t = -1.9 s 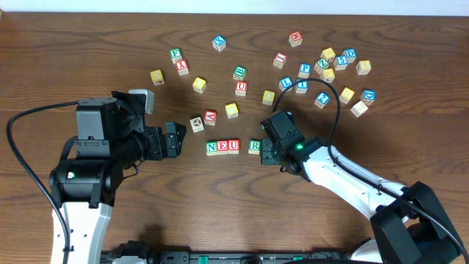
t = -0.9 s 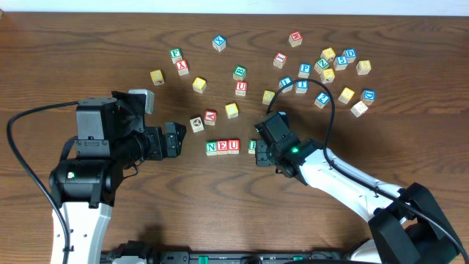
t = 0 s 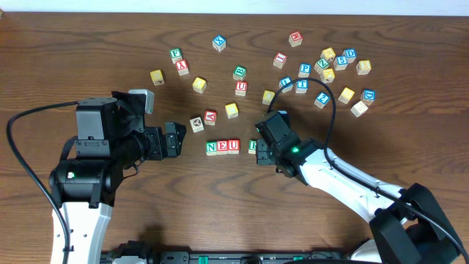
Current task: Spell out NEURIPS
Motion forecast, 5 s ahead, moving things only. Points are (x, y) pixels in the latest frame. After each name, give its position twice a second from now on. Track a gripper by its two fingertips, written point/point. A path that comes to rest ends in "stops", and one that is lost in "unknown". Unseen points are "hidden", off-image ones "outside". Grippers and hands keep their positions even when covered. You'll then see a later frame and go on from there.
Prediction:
green R block: (254, 147) (254, 147) (254, 147) (252, 147) (247, 147) stops
right gripper: (266, 142)/(265, 154) (270, 142)/(269, 154) (267, 142)/(266, 154) (262, 141)/(262, 153) (259, 143)/(258, 155) stops

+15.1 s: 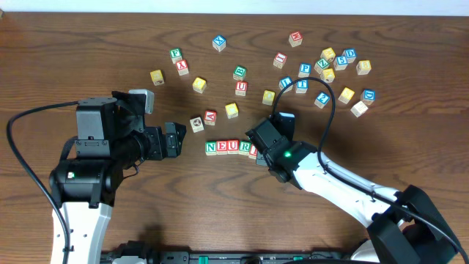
right gripper: (266, 143)/(264, 155) (261, 145)/(260, 158) (260, 146)/(258, 158) (259, 145)/(257, 157) (258, 144)/(257, 157) (256, 144)/(254, 157) (255, 144)/(253, 156) (254, 143)/(252, 156) (255, 145)/(253, 157) (257, 147)/(255, 160) (258, 150)/(257, 162)

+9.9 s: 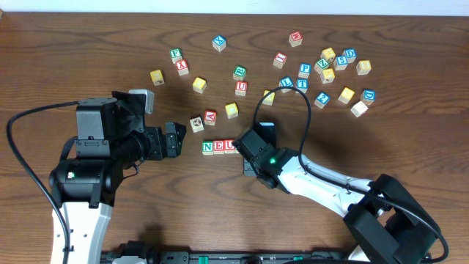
right gripper: (252, 150)/(251, 162) (256, 148)/(256, 161) (254, 145)/(253, 158) (253, 145)/(252, 158) (252, 145)/(251, 158) (258, 145)/(258, 158) (273, 136)/(272, 149) (278, 126)/(277, 138) (284, 115)/(283, 128) (287, 113)/(286, 125) (289, 111)/(289, 123)

